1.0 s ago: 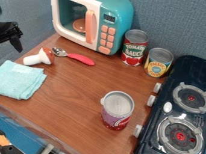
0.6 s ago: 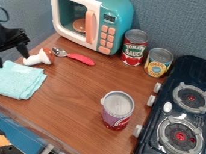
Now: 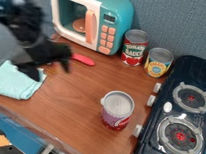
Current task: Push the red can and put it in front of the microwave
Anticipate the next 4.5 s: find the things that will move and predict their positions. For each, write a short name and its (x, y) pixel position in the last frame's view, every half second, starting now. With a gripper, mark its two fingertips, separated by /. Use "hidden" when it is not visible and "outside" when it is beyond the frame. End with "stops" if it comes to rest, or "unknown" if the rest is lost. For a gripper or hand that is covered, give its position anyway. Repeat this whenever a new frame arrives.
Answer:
red and purple can: (117, 110) (117, 110) (117, 110) (117, 110) (115, 107) (107, 98) (95, 83) (83, 73) (70, 67) (59, 62)
black robot gripper: (38, 81)/(68, 73) (83, 102)/(113, 93) (104, 120)/(132, 111) (118, 130)/(145, 122) (117, 127)/(142, 121) (105, 116)/(129, 109) (94, 100)/(115, 93) (84, 87)/(103, 78) (73, 77)/(91, 68) (65, 70)/(81, 59)

